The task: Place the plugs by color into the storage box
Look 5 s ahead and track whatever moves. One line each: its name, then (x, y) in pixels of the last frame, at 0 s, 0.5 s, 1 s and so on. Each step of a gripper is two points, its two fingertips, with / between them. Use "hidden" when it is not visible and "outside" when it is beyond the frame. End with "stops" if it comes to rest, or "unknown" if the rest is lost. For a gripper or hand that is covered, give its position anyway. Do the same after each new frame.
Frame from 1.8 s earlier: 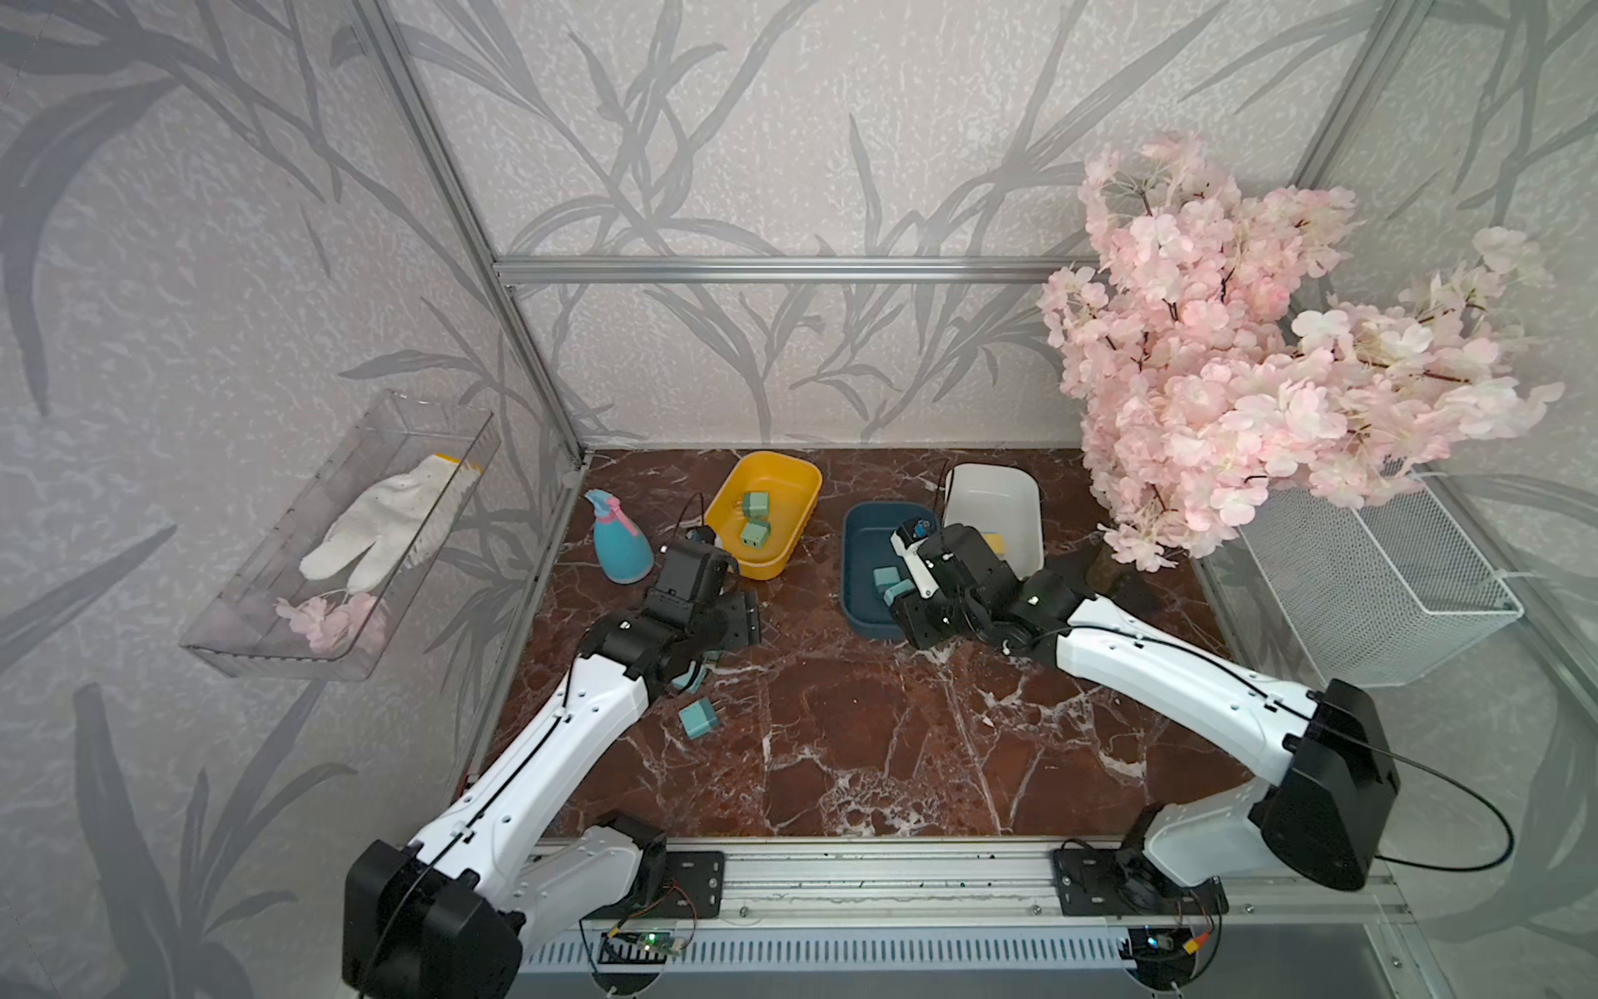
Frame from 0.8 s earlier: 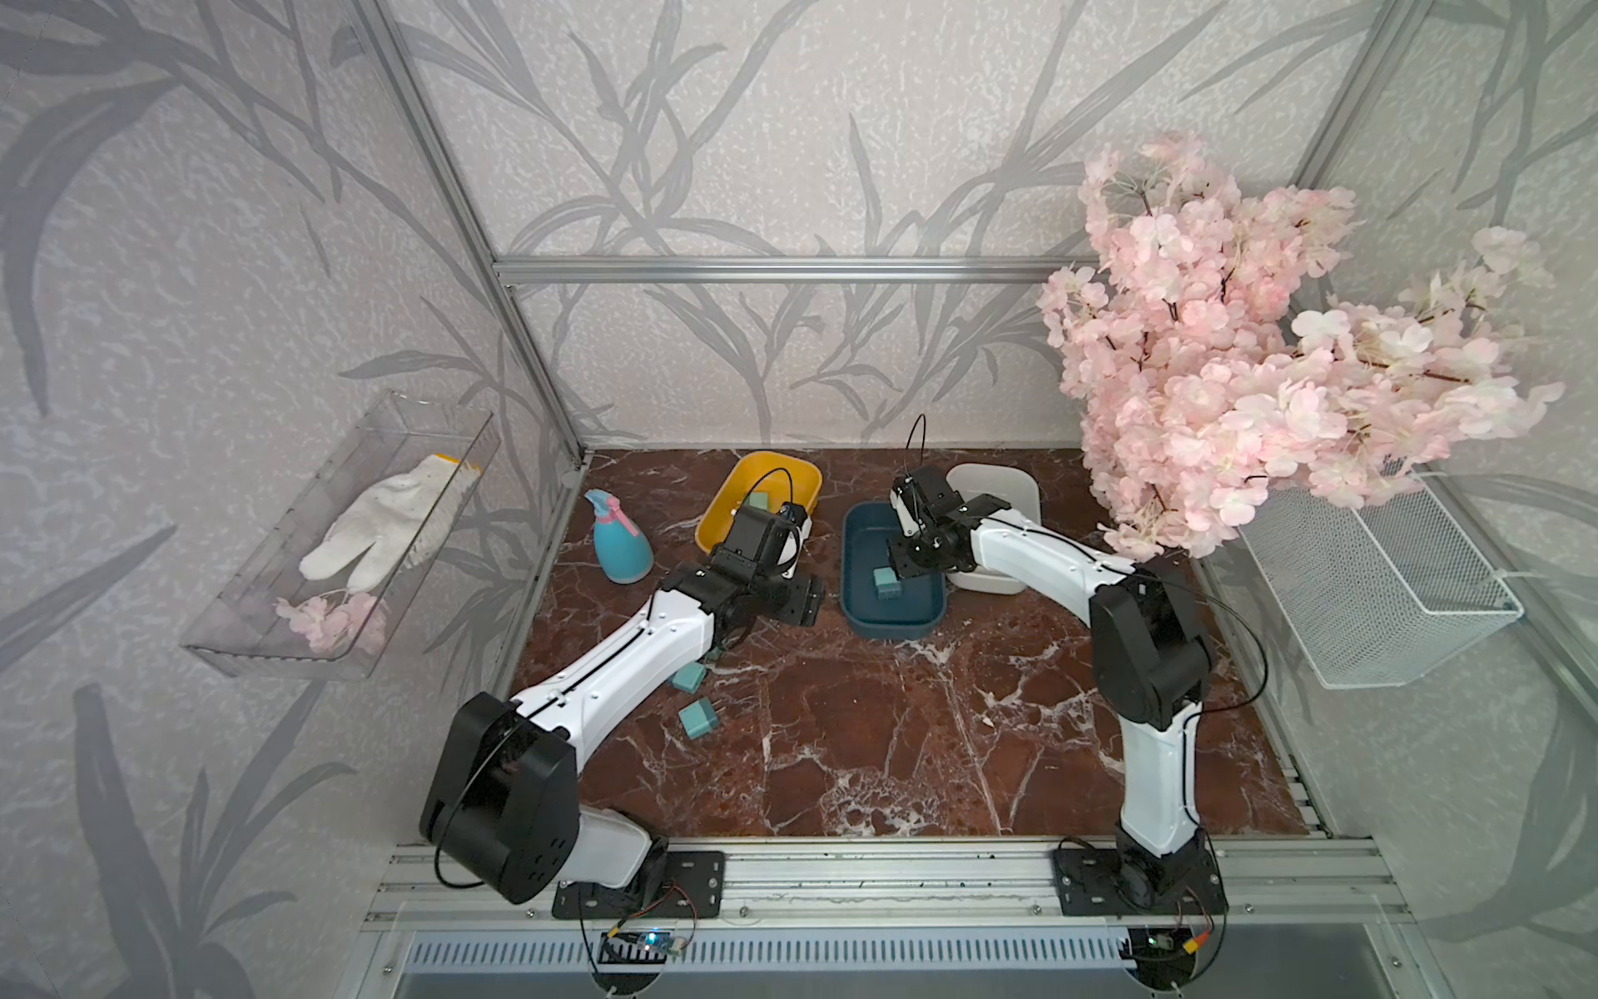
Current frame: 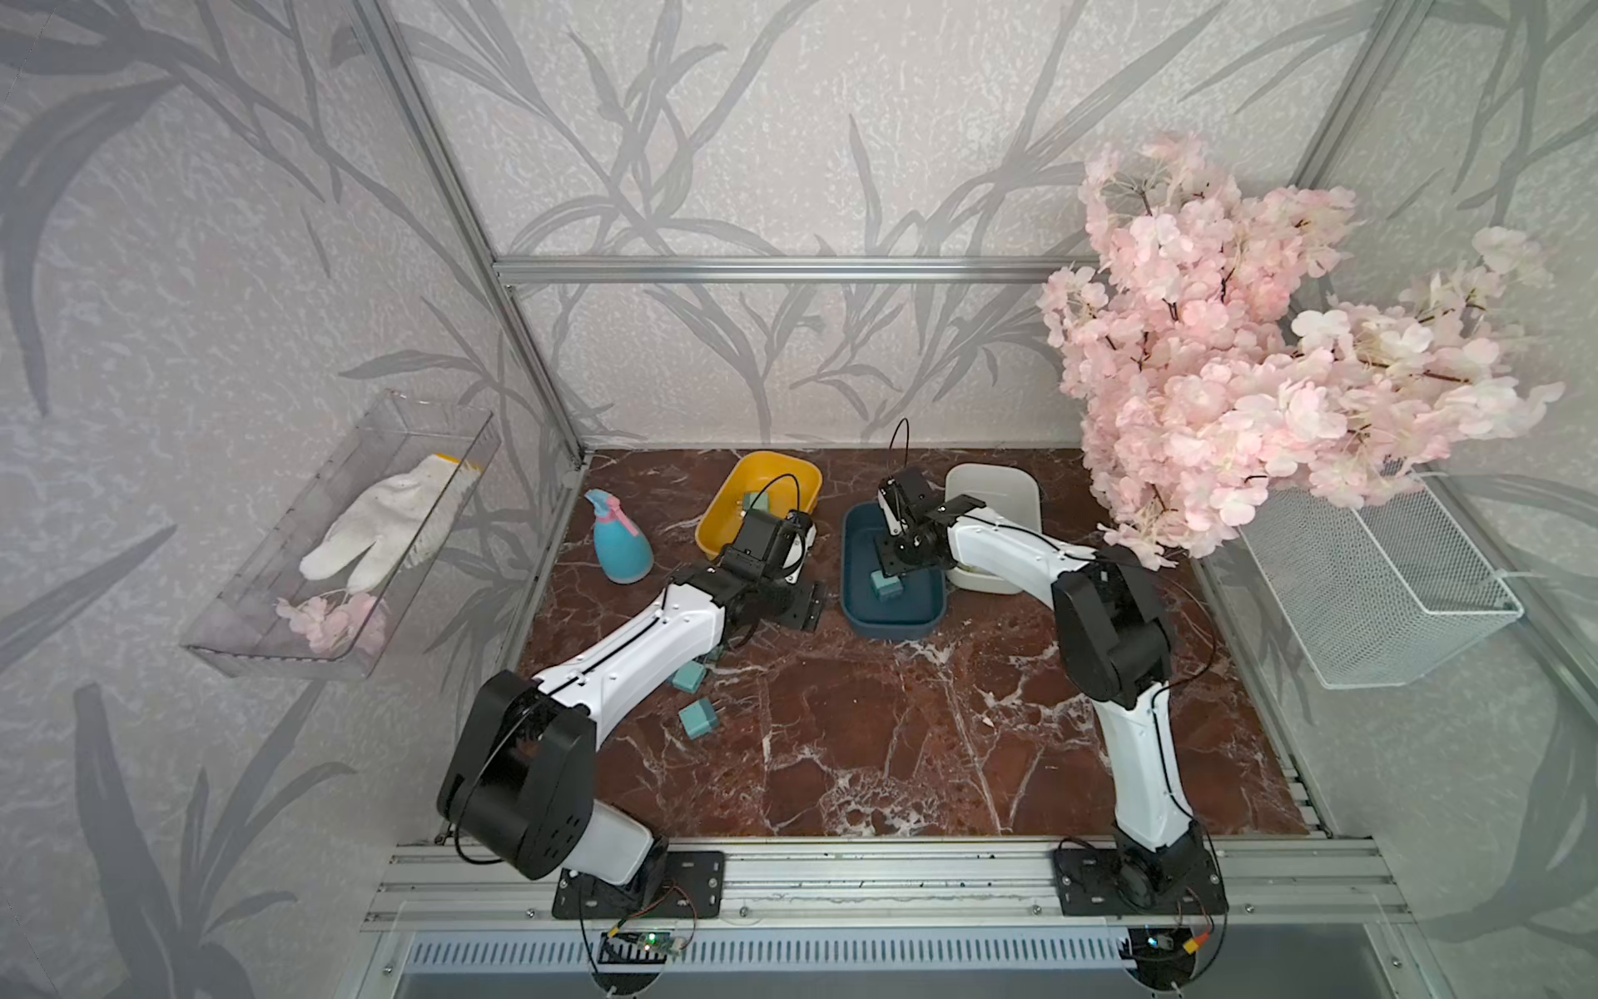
robot's left gripper: (781, 590)/(824, 604) (777, 588)/(821, 603) (752, 590)/(800, 594) (680, 588)/(723, 581) (681, 617)/(722, 611) (691, 634)/(728, 628) (695, 637)/(731, 633) (703, 644)/(738, 643) (709, 643)/(737, 643) (704, 628)/(728, 628) (731, 487)/(755, 487)
robot's right gripper: (882, 560)/(909, 553) (876, 555)/(906, 547) (876, 559)/(912, 546) (885, 594)/(921, 578) (850, 621)/(884, 598) (847, 617)/(881, 593) (841, 623)/(875, 599) (836, 620)/(869, 596) (830, 620)/(863, 596) (827, 622)/(860, 598) (838, 614)/(872, 591)

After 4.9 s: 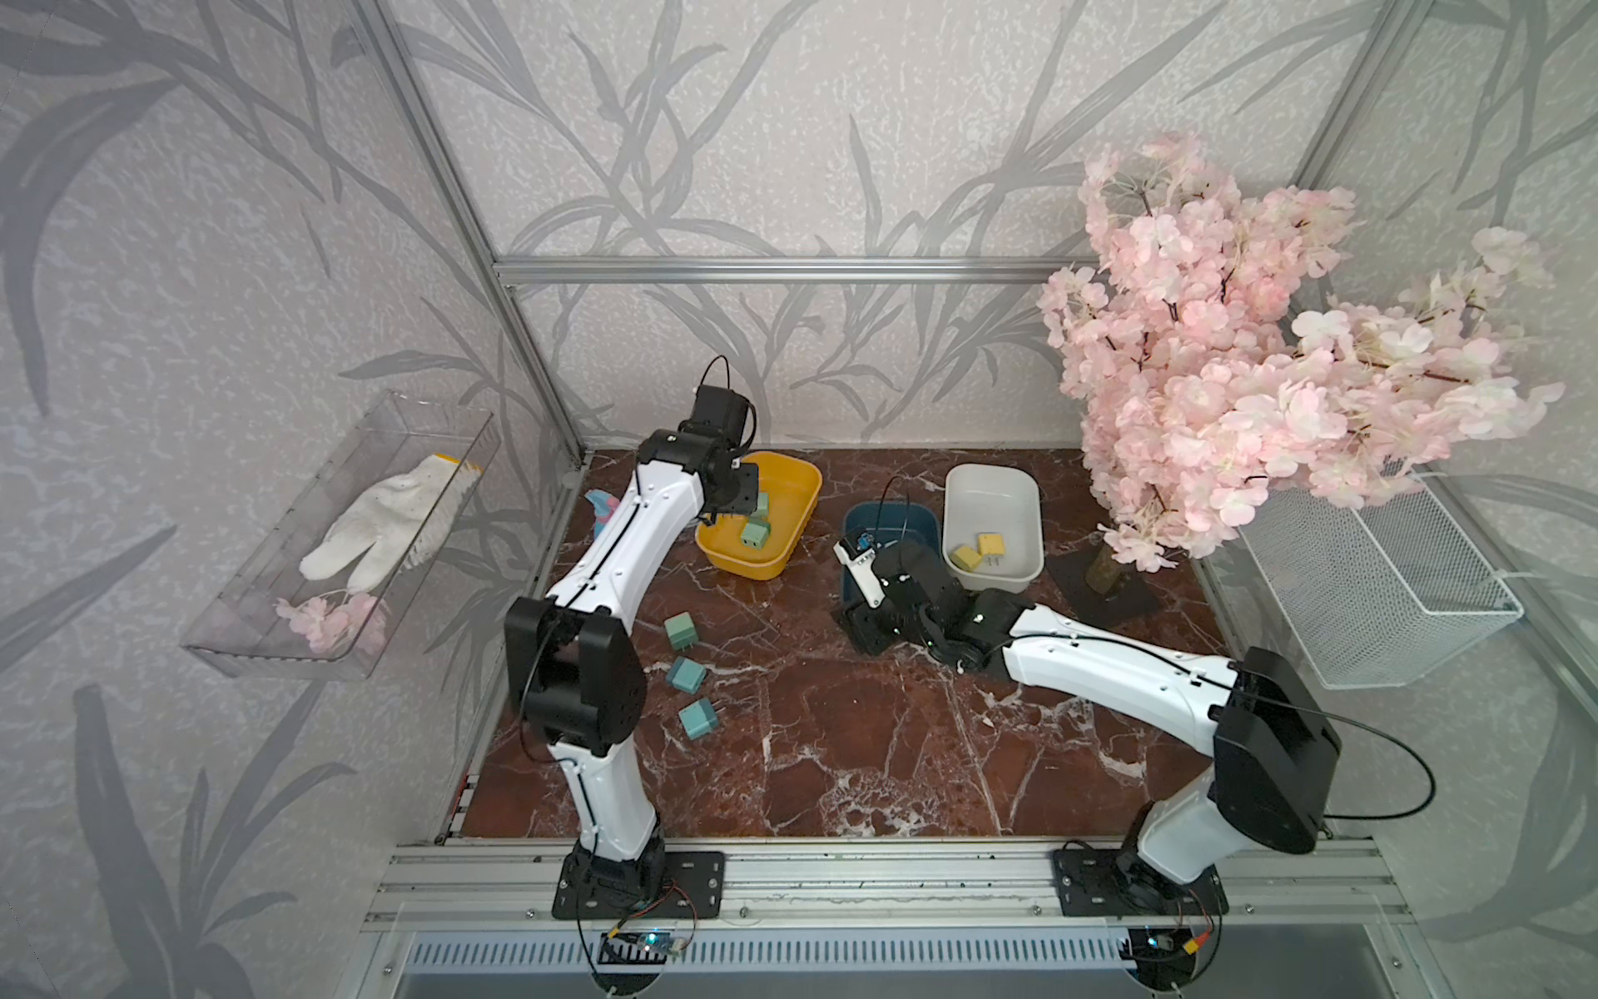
robot's left gripper: (719, 497)/(744, 497) (762, 498)/(784, 501) (772, 503)/(793, 507) (766, 506)/(796, 511) (746, 503)/(780, 505) (694, 607)/(731, 606) (618, 641)/(668, 633) (582, 649)/(635, 633) stops
robot's right gripper: (835, 613)/(869, 590) (850, 613)/(884, 592) (843, 614)/(877, 593) (840, 616)/(873, 597) (832, 613)/(865, 594) (807, 642)/(835, 612) (749, 716)/(773, 676) (712, 760)/(721, 711) (696, 746)/(696, 699) stops

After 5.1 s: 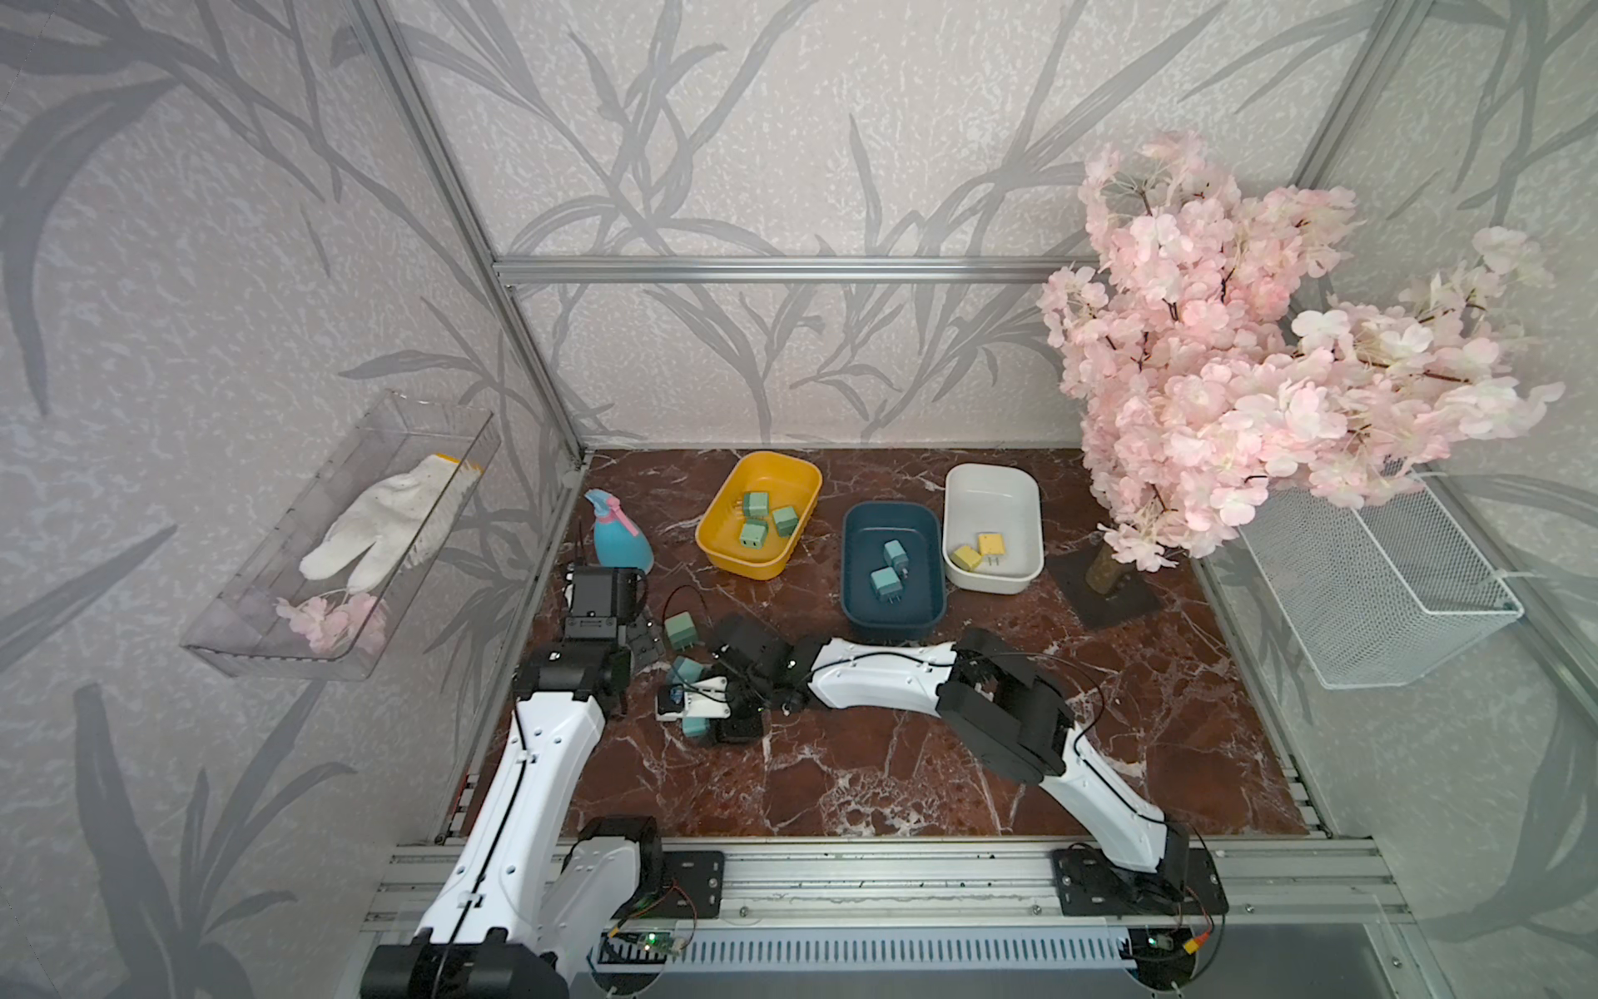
teal plug: (697, 719) (715, 709) (763, 664) (842, 578) (873, 551) hidden hidden (866, 549) stops
robot's left gripper: (583, 655)/(636, 631) (586, 654)/(639, 631) (621, 638)/(669, 621) (745, 597)/(790, 601) (773, 577)/(817, 586) (766, 578)/(811, 588) (759, 578)/(805, 587) (755, 561)/(803, 566) (662, 570)/(708, 554) (632, 608)/(675, 586) (643, 631)/(684, 610)
robot's right gripper: (700, 745)/(697, 703) (706, 739)/(704, 707) (753, 675)/(763, 644) (854, 592)/(874, 572) (864, 560)/(885, 547) (854, 550)/(878, 536) (852, 547)/(879, 533) (864, 570)/(895, 554) (870, 598)/(901, 582) (864, 620)/(894, 607) (862, 606)/(889, 596)

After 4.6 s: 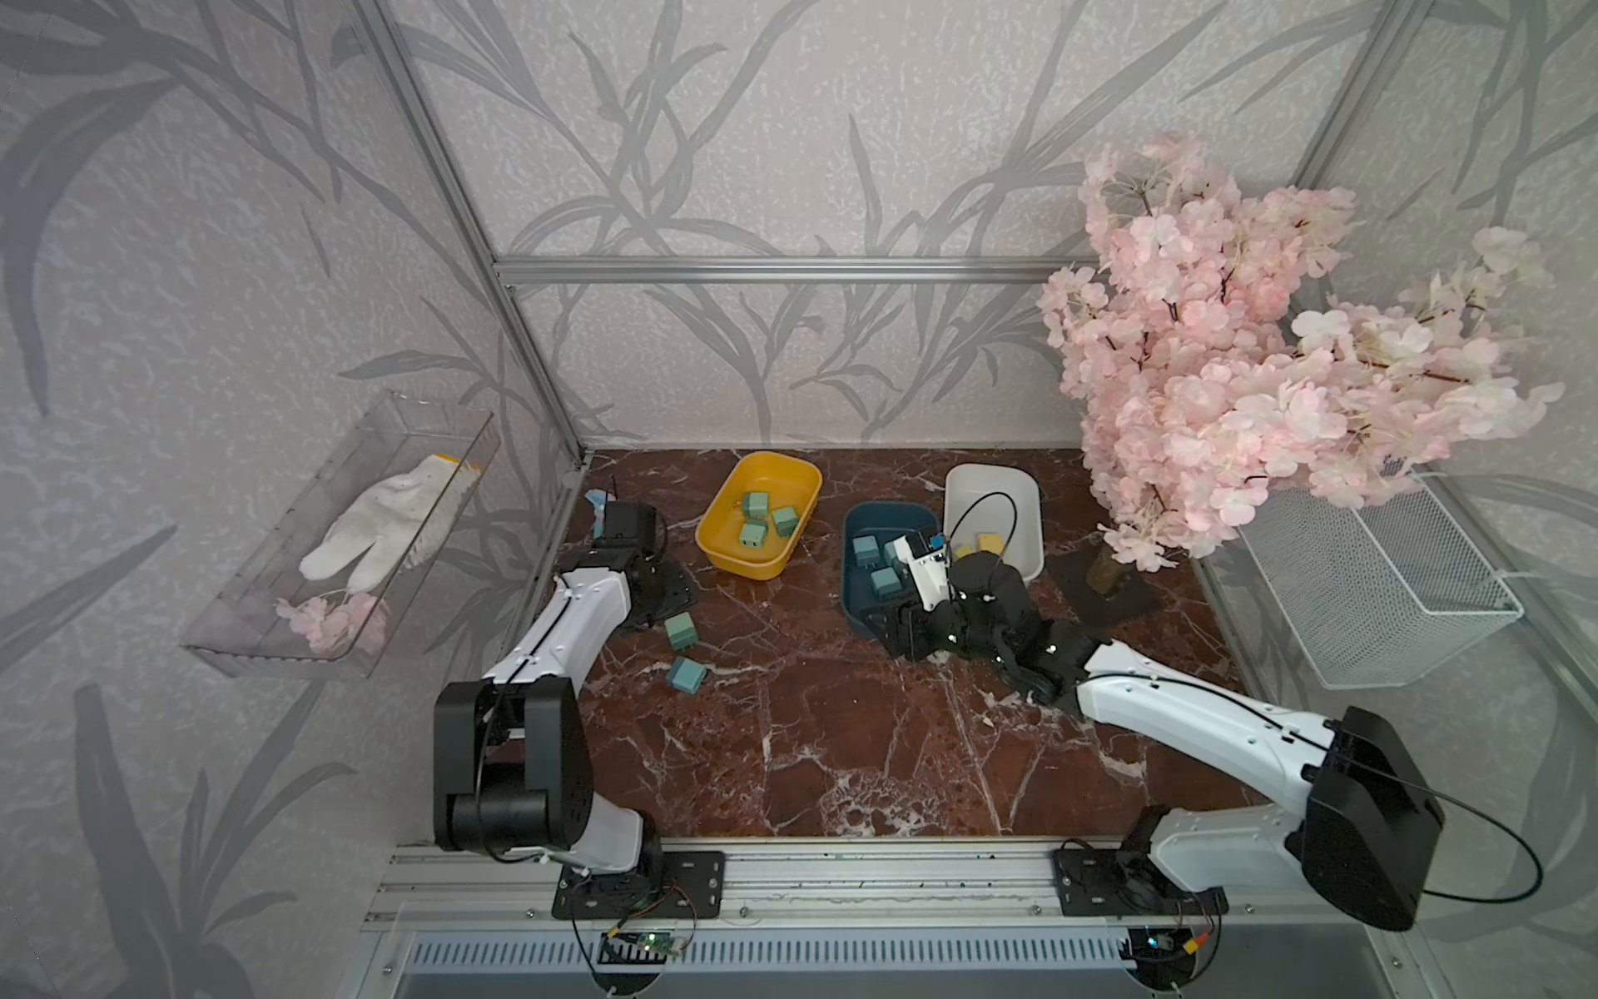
green plug: (682, 629) (682, 629) (681, 630) (680, 631) hidden hidden hidden hidden (727, 537) stops
robot's left gripper: (638, 618)/(680, 597) (645, 634)/(686, 614) (657, 643)/(695, 627) (664, 639)/(692, 629) (666, 642)/(690, 634) (676, 588)/(701, 582) (711, 512)/(735, 510) (714, 530)/(739, 530) (716, 528)/(750, 528) (681, 506)/(724, 500) (633, 610)/(682, 599)
robot's right gripper: (861, 615)/(890, 601) (860, 606)/(887, 596) (858, 608)/(886, 598) (853, 614)/(880, 605) (845, 613)/(871, 605) (837, 596)/(864, 587) (826, 569)/(851, 565) (831, 559)/(855, 557) (829, 562)/(852, 562) (777, 605)/(803, 596) (727, 667)/(757, 640)

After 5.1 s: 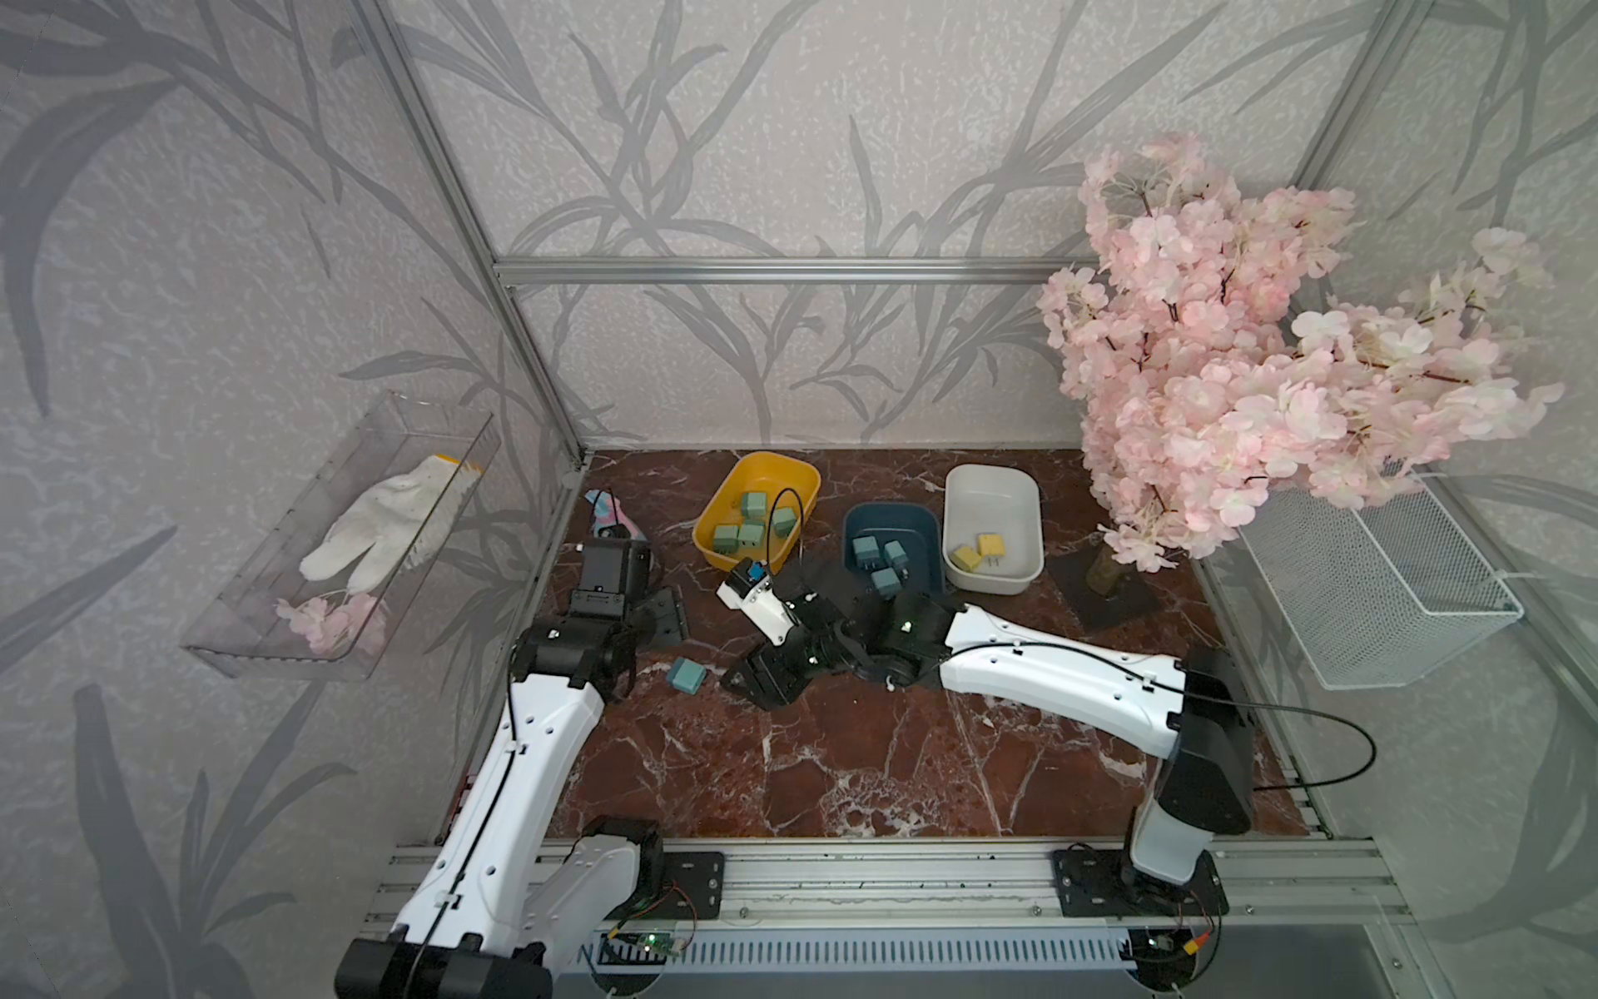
teal plug: (687, 674) (687, 674) (687, 674) (687, 674) (687, 674) (687, 674) (700, 674) (754, 616) (868, 550) hidden (911, 594)
robot's left gripper: (625, 621)/(674, 608) (608, 648)/(659, 631) (568, 656)/(619, 632) (562, 661)/(614, 635) (580, 655)/(630, 629) (579, 654)/(630, 628) (578, 654)/(630, 628) (605, 647)/(653, 628) (695, 602)/(738, 598) (725, 593)/(767, 590) (705, 582)/(753, 577)
robot's right gripper: (725, 680)/(755, 650) (715, 698)/(746, 665) (689, 700)/(714, 666) (677, 692)/(701, 656) (669, 687)/(691, 653) (678, 690)/(695, 664) (695, 690)/(710, 666) (743, 642)/(761, 621) (866, 554)/(889, 541) (903, 582)/(926, 572) (904, 570)/(937, 556)

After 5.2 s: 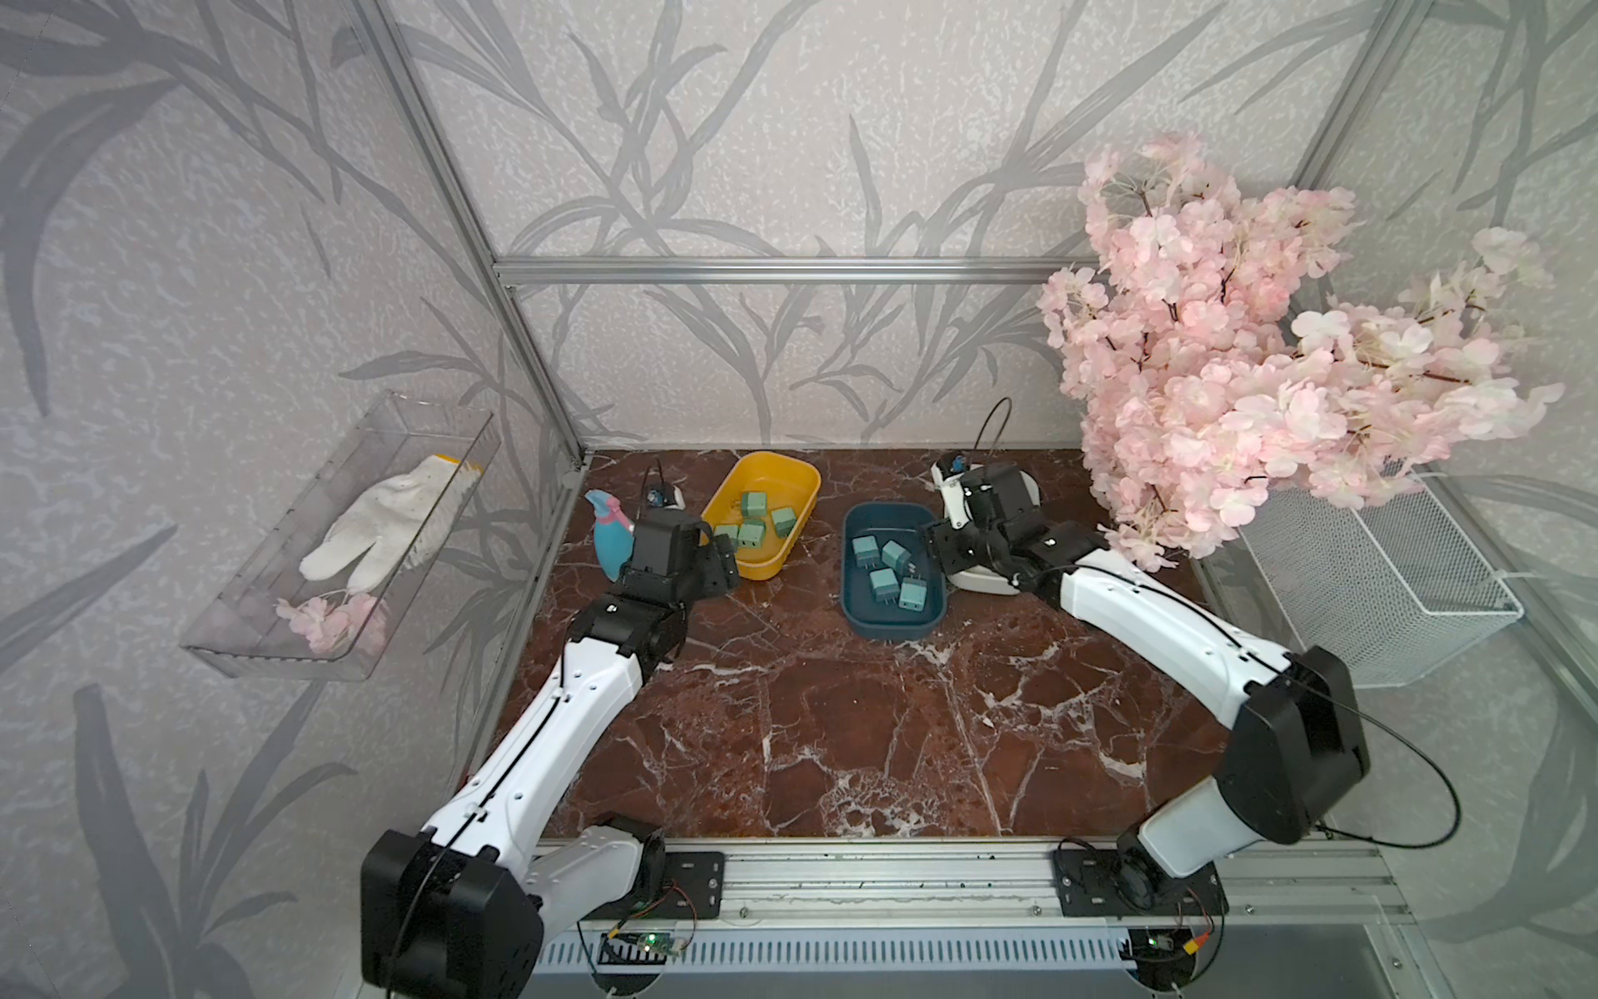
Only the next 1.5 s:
robot's left gripper: (669, 558)/(722, 546) (622, 602)/(674, 590) (636, 586)/(685, 580) (619, 590)/(679, 578)
robot's right gripper: (924, 536)/(966, 522) (1041, 591)/(1105, 584) (1036, 600)/(1098, 596) (1039, 578)/(1101, 577)

